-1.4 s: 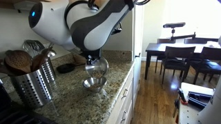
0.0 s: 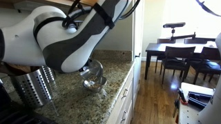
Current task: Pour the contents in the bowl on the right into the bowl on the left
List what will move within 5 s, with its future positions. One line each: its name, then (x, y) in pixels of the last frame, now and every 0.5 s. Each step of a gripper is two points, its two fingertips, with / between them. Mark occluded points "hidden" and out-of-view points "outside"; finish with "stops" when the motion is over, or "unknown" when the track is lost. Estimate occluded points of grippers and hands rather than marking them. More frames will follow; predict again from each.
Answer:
steel bowl: (92, 70) (94, 70) (95, 70) (95, 70) (95, 71) (95, 71) (95, 70) (98, 66) (100, 67) (105, 66) (111, 64)
brown cereal pieces: (93, 79) (95, 80) (96, 82) (96, 83) (96, 84) stops
gripper: (90, 60)/(90, 61) (90, 61)/(91, 62) (93, 60)/(93, 61) (94, 59)/(94, 60) (92, 61)/(92, 62) (91, 60)/(91, 61) (92, 59)/(92, 60) (95, 56)/(95, 57) (99, 56)/(99, 57) (104, 56)/(104, 57) (110, 55)/(110, 56)

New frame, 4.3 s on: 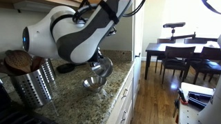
steel bowl: (102, 67) (108, 65) (113, 64) (114, 65) (114, 66) (114, 66) (114, 66) (115, 65) (116, 65) (114, 66) (112, 68)
gripper: (101, 57)/(101, 58) (107, 56)/(107, 57) (114, 54)/(114, 55) (114, 56)/(114, 57) (115, 58)/(115, 59) (115, 59)/(115, 60) (116, 60)/(115, 60) (116, 60)/(116, 60) (117, 60)/(117, 61) (114, 63)/(114, 63) (112, 64)/(112, 65)

